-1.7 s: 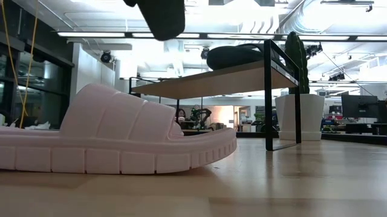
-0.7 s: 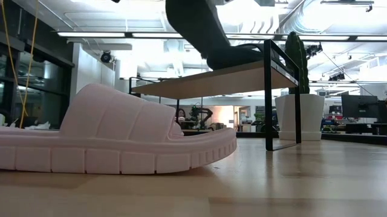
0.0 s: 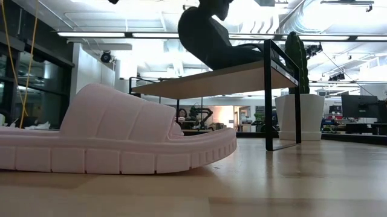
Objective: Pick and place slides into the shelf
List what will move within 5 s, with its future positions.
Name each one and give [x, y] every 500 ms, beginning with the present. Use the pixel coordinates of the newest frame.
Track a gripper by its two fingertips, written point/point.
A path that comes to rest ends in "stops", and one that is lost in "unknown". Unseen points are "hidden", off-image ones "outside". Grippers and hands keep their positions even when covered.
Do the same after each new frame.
black slide sandal: [206, 39] [205, 41] [205, 43] [206, 45] [204, 46] [204, 50] [204, 55] [205, 57] [203, 65] stops
robot's left gripper: outside outside outside outside outside outside outside outside outside outside [126, 9]/outside
robot's right gripper: [193, 21]/[193, 21] [195, 25]/[195, 25] [194, 27]/[194, 27] [194, 30]/[195, 29] [192, 32]/[193, 32] [192, 43]/[195, 41] [192, 46]/[194, 46] [194, 49]/[197, 48] [197, 51]/[199, 51] [191, 22]/[192, 24] [192, 6]/[194, 14]

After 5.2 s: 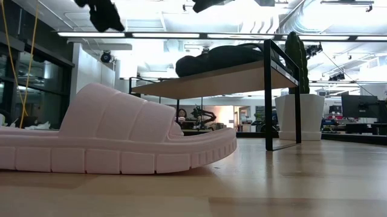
pink slide sandal: [126, 134] [126, 134] [126, 134] [126, 134] [126, 134] [126, 134] [126, 133] [128, 130] [124, 126] [120, 121] [110, 108]
robot's left gripper: [123, 23]/[115, 7] [132, 40]/[122, 28] [130, 36]/[118, 36] [135, 70]/[124, 81] [139, 79]/[127, 91] [145, 102]/[135, 115] [151, 104]/[145, 116] [148, 112]/[147, 113] [147, 113]/[146, 113] [148, 107]/[148, 107] [143, 94]/[143, 94]
robot's right gripper: [193, 2]/[195, 11] [198, 17]/[198, 24] [195, 23]/[195, 28] [195, 23]/[195, 28] [195, 23]/[195, 28] [195, 23]/[195, 28] [195, 23]/[195, 28] [195, 23]/[195, 28] [195, 23]/[195, 28] [195, 23]/[195, 28] [195, 23]/[195, 24]

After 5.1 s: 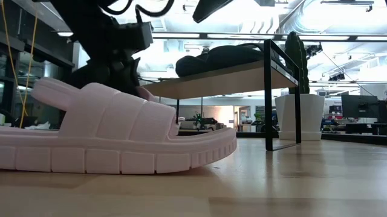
pink slide sandal: [109, 105] [102, 91] [98, 73] [96, 53] [101, 41] [118, 38] [136, 36] [151, 36] [161, 48] [167, 56] [171, 60]
robot's left gripper: [141, 94]/[141, 94] [136, 88]/[136, 88] [128, 66]/[128, 67] [126, 42]/[126, 42] [128, 36]/[128, 36] [136, 35]/[136, 35] [155, 26]/[155, 27] [163, 31]/[163, 31] [171, 41]/[171, 41] [178, 52]/[178, 52] [181, 53]/[181, 53]
robot's right gripper: [195, 22]/[196, 23] [196, 23]/[197, 23] [199, 22]/[201, 22] [202, 20]/[204, 20] stops

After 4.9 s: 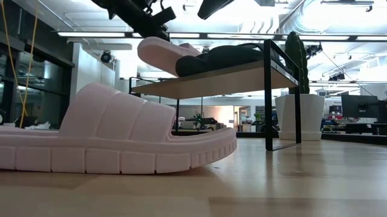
pink slide sandal: [171, 58] [172, 67] [173, 68] [174, 69] [175, 68] [176, 67] [176, 68] [175, 72] stops
robot's left gripper: [180, 50]/[180, 50] [185, 62]/[185, 62] [184, 62]/[184, 62] [186, 65]/[186, 65] [194, 60]/[194, 60] [196, 58]/[196, 59] [195, 58]/[196, 59] [193, 61]/[194, 64] [196, 54]/[196, 58] [189, 55]/[188, 60] [182, 35]/[180, 38]

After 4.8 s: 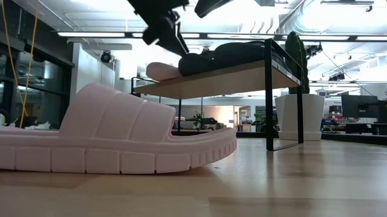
pink slide sandal: [109, 137] [109, 137] [109, 137] [109, 137] [109, 137] [109, 137] [109, 137] [109, 137] [109, 137] [114, 138] [123, 139]
robot's left gripper: [188, 45]/[186, 49] [171, 28]/[168, 30] [149, 22]/[143, 23] [113, 11]/[103, 6] [72, 28]/[58, 15] [44, 5]/outside [21, 39]/outside [57, 77]/[46, 51] [79, 82]/[75, 59] [109, 86]/[108, 60] [121, 96]/[121, 76]
robot's right gripper: [197, 15]/[199, 18] [198, 16]/[199, 18] [198, 15]/[199, 18] [198, 15]/[199, 18] [198, 13]/[200, 18] outside outside outside outside outside outside

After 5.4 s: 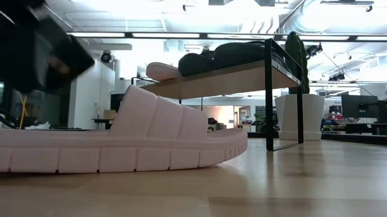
pink slide sandal: [123, 139] [123, 139] [123, 139] [123, 139] [124, 139] [124, 137] [125, 132] [122, 110] [125, 82] [140, 45] [154, 9]
robot's left gripper: [24, 71]/outside [99, 75]/[80, 84] [132, 62]/[118, 72] [136, 64]/[111, 78] [158, 88]/[127, 113] [175, 94]/[157, 115] [172, 96]/[167, 103] [177, 89]/[175, 91] [188, 54]/[187, 55] [197, 17]/[196, 19] outside

